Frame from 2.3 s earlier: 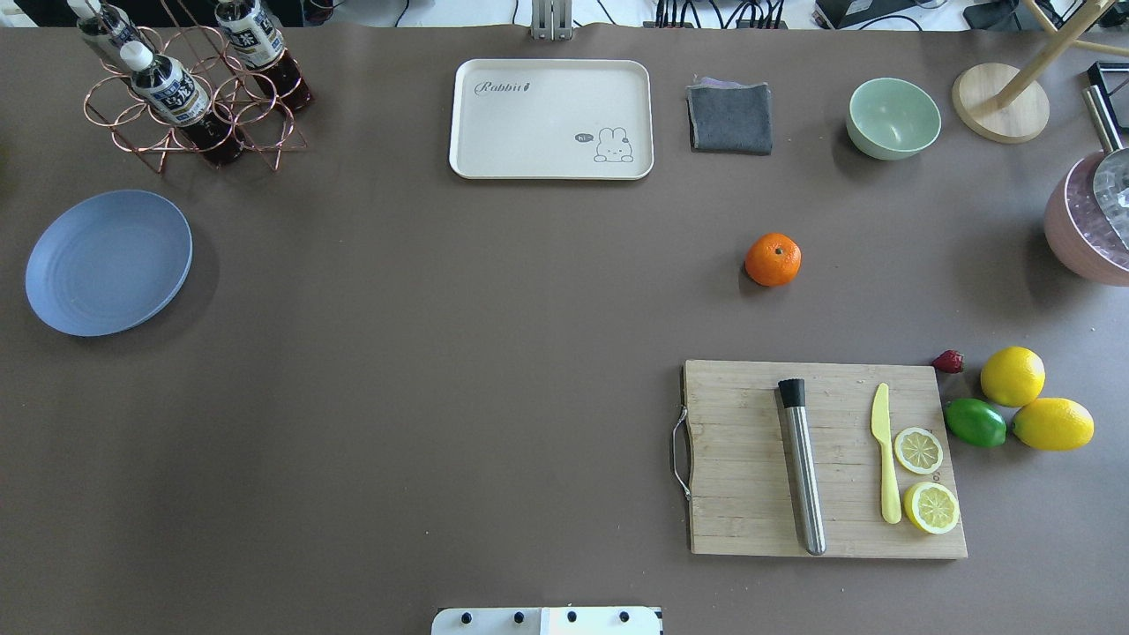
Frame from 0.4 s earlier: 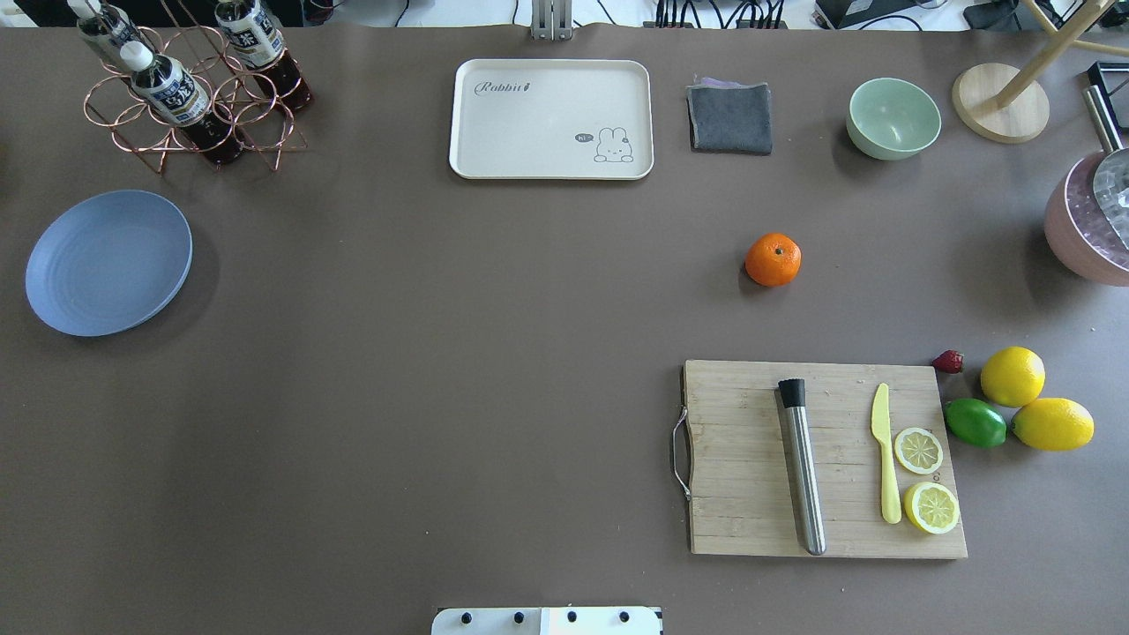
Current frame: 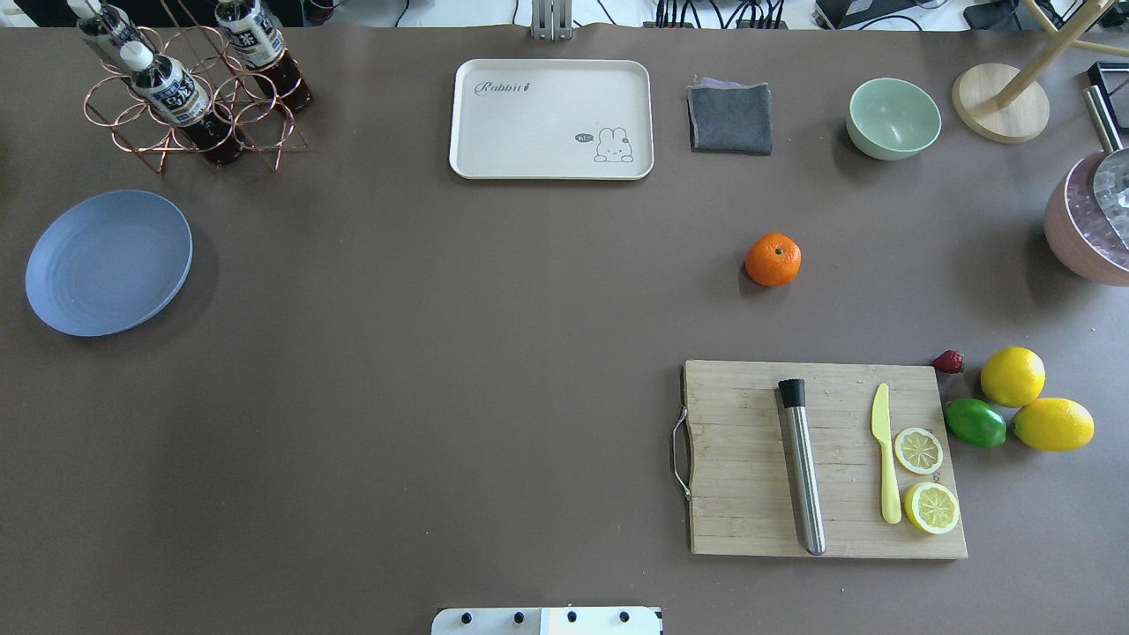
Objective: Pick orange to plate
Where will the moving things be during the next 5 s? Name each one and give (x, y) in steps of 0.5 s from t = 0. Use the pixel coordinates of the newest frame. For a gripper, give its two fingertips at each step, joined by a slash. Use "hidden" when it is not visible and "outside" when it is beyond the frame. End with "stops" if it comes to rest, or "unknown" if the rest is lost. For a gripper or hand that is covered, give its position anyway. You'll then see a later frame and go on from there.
blue plate: (109, 263) (109, 263) (109, 263) (109, 263) (109, 263) (109, 263) (120, 283) (156, 260) (243, 230) (378, 252) (533, 314)
robot's left gripper: outside outside outside/(38, 222) (6, 239)/(54, 249) (10, 256)/(58, 265) (26, 274)/(73, 283) (62, 277)/(68, 278) (88, 256)/(90, 255) (164, 208)/(167, 208) (357, 248)/(360, 247) (458, 317)/(461, 316)
robot's right gripper: outside outside outside outside outside outside outside outside outside (1070, 162)/outside (949, 158)/(1021, 166)

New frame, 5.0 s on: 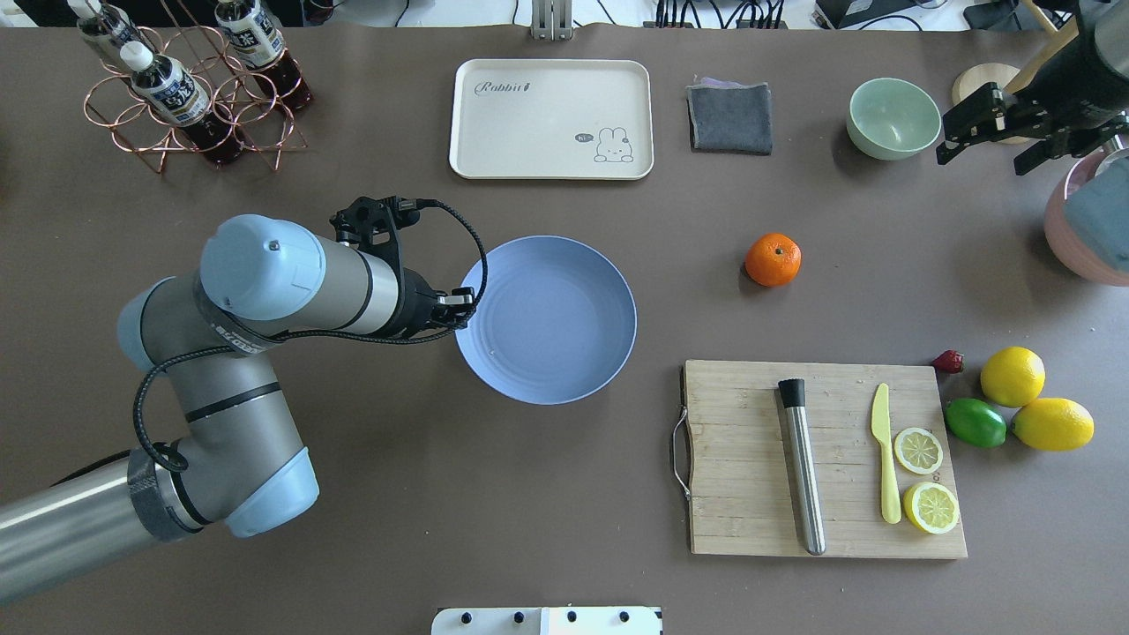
blue plate: (547, 319) (569, 350) stops
orange: (773, 259) (773, 259) (773, 259) (773, 259) (773, 259) (773, 259) (766, 252) (755, 239) (735, 231) (633, 265) (583, 315)
robot's left gripper: (463, 321)/(466, 320) (492, 356)/(495, 355) (476, 337)/(487, 334) (442, 305)/(492, 292) (397, 260)/(459, 255) (377, 239)/(441, 236) (372, 231)/(436, 228) (368, 226)/(431, 222) (311, 182)/(374, 199) (219, 155)/(285, 176) (155, 160)/(222, 177)
robot's right gripper: (941, 159)/(1013, 168) (898, 173)/(970, 182) (883, 187)/(955, 194) (837, 210)/(908, 212) (769, 219)/(834, 223) (744, 237)/(804, 243) (740, 254)/(800, 259) (747, 252)/(794, 256) (712, 223)/(762, 227) (613, 252)/(667, 259) (555, 310)/(608, 312)

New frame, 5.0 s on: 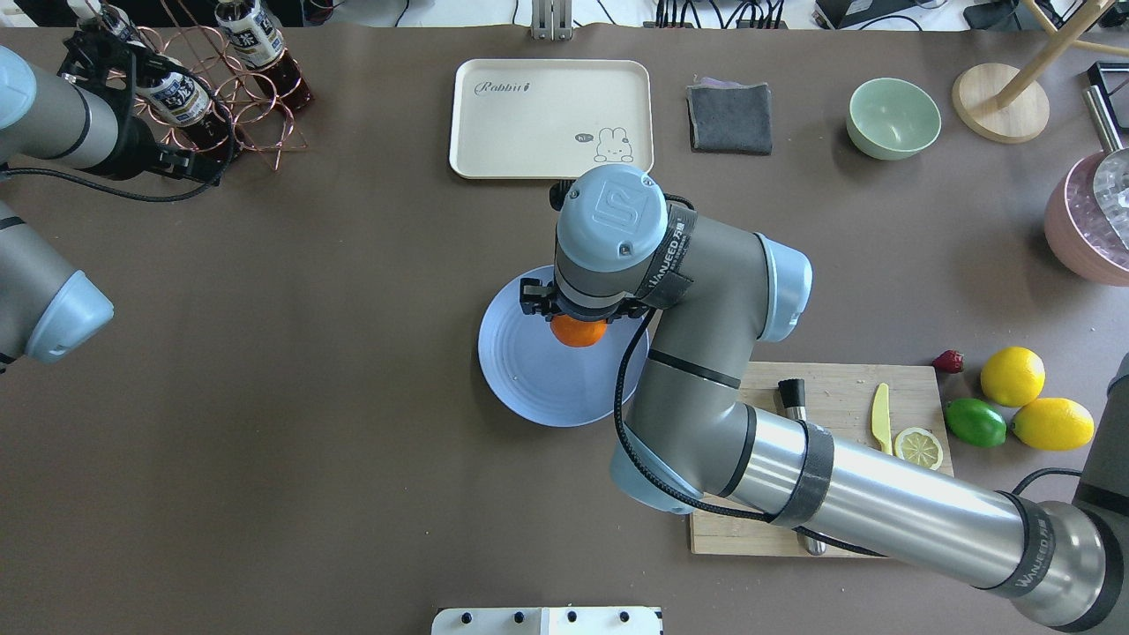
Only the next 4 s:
orange: (579, 319) (572, 329) (564, 336) stops
robot's left gripper: (151, 161)/(219, 178) (137, 164)/(204, 180) (136, 165)/(204, 180) (132, 165)/(200, 181) (43, 150)/(113, 171) outside outside outside outside
robot's right gripper: (553, 312)/(607, 314) (546, 329)/(598, 329) (536, 335)/(586, 335) (534, 319)/(600, 321) (609, 250)/(687, 258) (870, 191)/(949, 178) (1100, 183)/outside outside outside

